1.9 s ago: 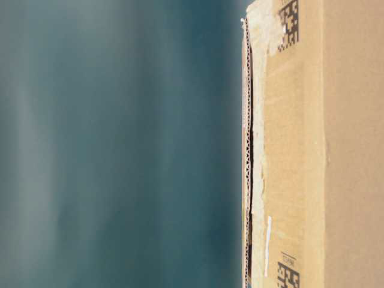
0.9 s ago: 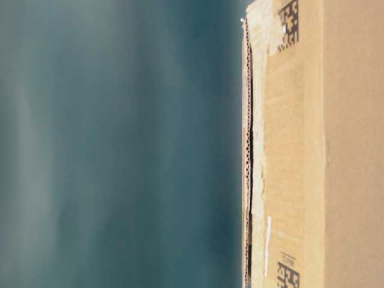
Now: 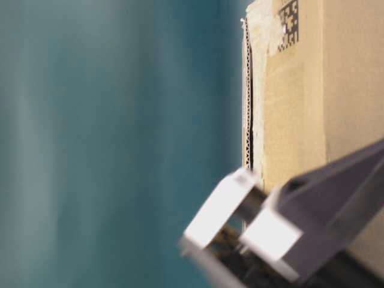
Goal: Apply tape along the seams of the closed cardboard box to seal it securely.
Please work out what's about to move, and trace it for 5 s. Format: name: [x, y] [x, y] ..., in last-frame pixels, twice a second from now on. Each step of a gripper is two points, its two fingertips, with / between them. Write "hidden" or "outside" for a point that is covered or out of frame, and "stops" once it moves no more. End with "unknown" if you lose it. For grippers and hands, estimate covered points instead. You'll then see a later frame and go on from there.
brown tape strip: hidden hidden hidden hidden hidden hidden [132, 125] [161, 126] [218, 142] [233, 146] [234, 145]
left gripper: [383, 129]/[383, 201] [383, 81]/[383, 150] [383, 135]/[383, 144] [383, 70]/[383, 79] [342, 47]/[343, 56] [240, 87]/[244, 92] [137, 126]/[145, 128] [126, 143]/[134, 144] [176, 151]/[183, 153] [192, 169]/[199, 171] [194, 173]/[201, 175]

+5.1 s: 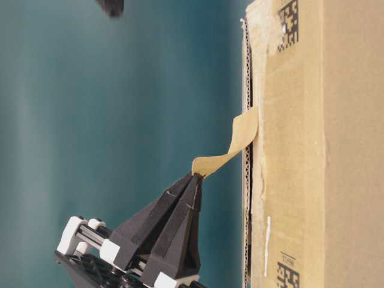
brown tape strip: [234, 145] [236, 147] [239, 148] [246, 150] [251, 152] [253, 156] [253, 160] [252, 163] [254, 166] stops
left gripper: [194, 173]/[201, 175] [196, 173]/[203, 176] [201, 175]/[208, 178] [210, 175]/[216, 178] [222, 172]/[228, 176] [233, 177]/[239, 181] [227, 177]/[244, 190] [217, 174]/[247, 200] [216, 179]/[249, 212] [207, 185]/[239, 216] [168, 175]/[201, 198]
right gripper: [118, 16]/[112, 16] [133, 107]/[124, 109] [176, 137]/[166, 138] [229, 146]/[218, 148] [250, 148]/[238, 149] [253, 148]/[241, 149] [253, 148]/[242, 149] [254, 148]/[242, 149] [254, 147]/[243, 149] [252, 146]/[242, 147] [241, 143]/[233, 145]

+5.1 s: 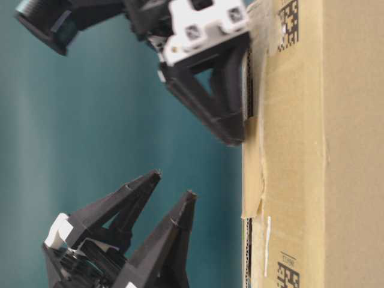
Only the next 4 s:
brown tape strip: [253, 167] [252, 167] [253, 167] [269, 167] [270, 167] [258, 166] [266, 166] [275, 167] [266, 168]
left gripper: [160, 173]/[193, 194] [185, 191]/[194, 196] [231, 169]/[239, 172] [260, 184]/[266, 188] [259, 203]/[264, 206] [198, 174]/[206, 176] [263, 167]/[269, 172] [271, 204]/[279, 207] [227, 228]/[236, 231]
right gripper: [239, 143]/[231, 144] [174, 140]/[169, 141] [224, 176]/[218, 178] [262, 176]/[257, 177] [264, 153]/[259, 154] [213, 154]/[207, 155] [254, 180]/[249, 182] [274, 151]/[269, 152] [226, 120]/[220, 121]

